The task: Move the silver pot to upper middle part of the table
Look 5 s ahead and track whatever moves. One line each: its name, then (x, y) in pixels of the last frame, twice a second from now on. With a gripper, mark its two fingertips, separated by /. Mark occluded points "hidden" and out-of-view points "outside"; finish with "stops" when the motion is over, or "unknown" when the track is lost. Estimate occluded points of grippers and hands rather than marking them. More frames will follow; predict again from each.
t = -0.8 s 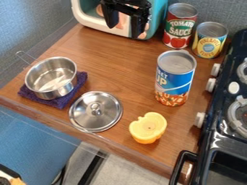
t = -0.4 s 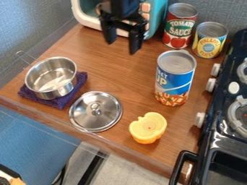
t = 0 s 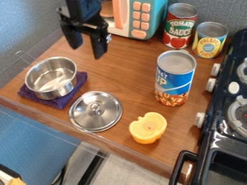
silver pot with wire handle: (51, 78) (49, 78) (47, 78) (50, 73) (75, 51) (107, 53) (124, 50) (129, 48) (127, 43) (127, 37) (126, 42)
blue alphabet soup can: (175, 78) (175, 78) (175, 78) (175, 78) (175, 78) (177, 77) (188, 72) (187, 69) (184, 69) (188, 72) (188, 72)
black robot gripper: (76, 48)/(98, 58) (68, 65)/(85, 73) (60, 82)/(72, 88) (63, 84)/(70, 88) (92, 58)/(97, 61) (124, 61)/(129, 63) (143, 57)/(148, 59) (148, 53)/(153, 55) (146, 47)/(151, 49) (145, 40)/(151, 42) (143, 47)/(149, 49)

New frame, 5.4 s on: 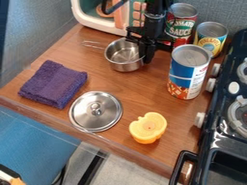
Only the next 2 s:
silver pot with wire handle: (125, 54) (141, 54) (155, 55) (159, 57) (159, 58)
black robot gripper: (142, 61)/(147, 63) (159, 60)/(164, 62) (172, 61)/(178, 63) (175, 55)/(190, 59) (174, 44)/(202, 49)

